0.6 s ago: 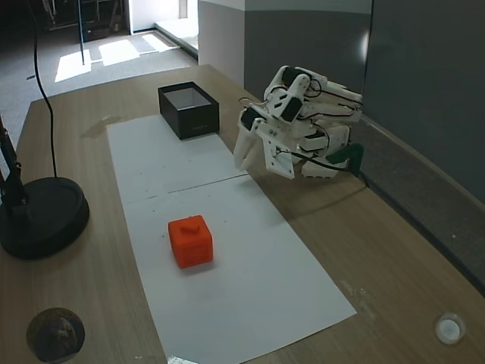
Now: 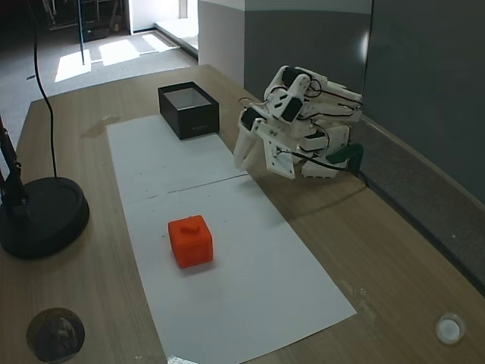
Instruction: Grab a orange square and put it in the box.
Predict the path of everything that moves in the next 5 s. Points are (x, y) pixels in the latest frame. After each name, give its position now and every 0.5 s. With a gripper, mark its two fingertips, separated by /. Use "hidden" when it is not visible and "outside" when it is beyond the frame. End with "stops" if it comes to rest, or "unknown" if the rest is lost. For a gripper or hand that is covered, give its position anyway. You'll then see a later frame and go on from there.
orange cube: (190, 241) (190, 241) (190, 241) (190, 241) (190, 241) (190, 241) (193, 239) (196, 237) (165, 202) (139, 87) (182, 67)
white robot gripper: (236, 167)/(242, 169) (223, 162)/(239, 173) (209, 158)/(237, 177) (196, 153)/(235, 181) (179, 206)/(227, 208) (157, 219)/(209, 216) (165, 229)/(208, 222) (180, 240)/(211, 228) (147, 206)/(174, 200) (124, 82)/(141, 83) (173, 65)/(189, 65)

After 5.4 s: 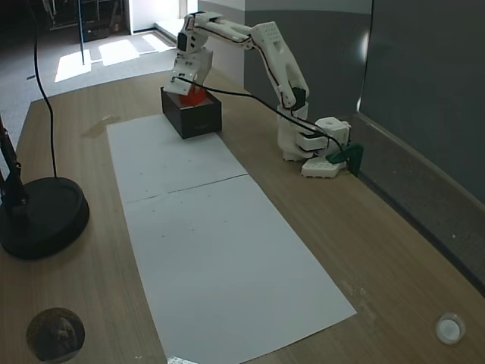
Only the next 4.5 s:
orange cube: (192, 96) (192, 103) (191, 107) stops
white robot gripper: (182, 93)/(196, 93) (162, 83)/(194, 93) (147, 27)/(171, 36) (203, 32)/(214, 39) (248, 36)/(249, 41) (249, 39)/(249, 44) (235, 59)/(236, 65) (220, 139)/(224, 143) (231, 162)/(236, 165) (233, 162)/(239, 165)

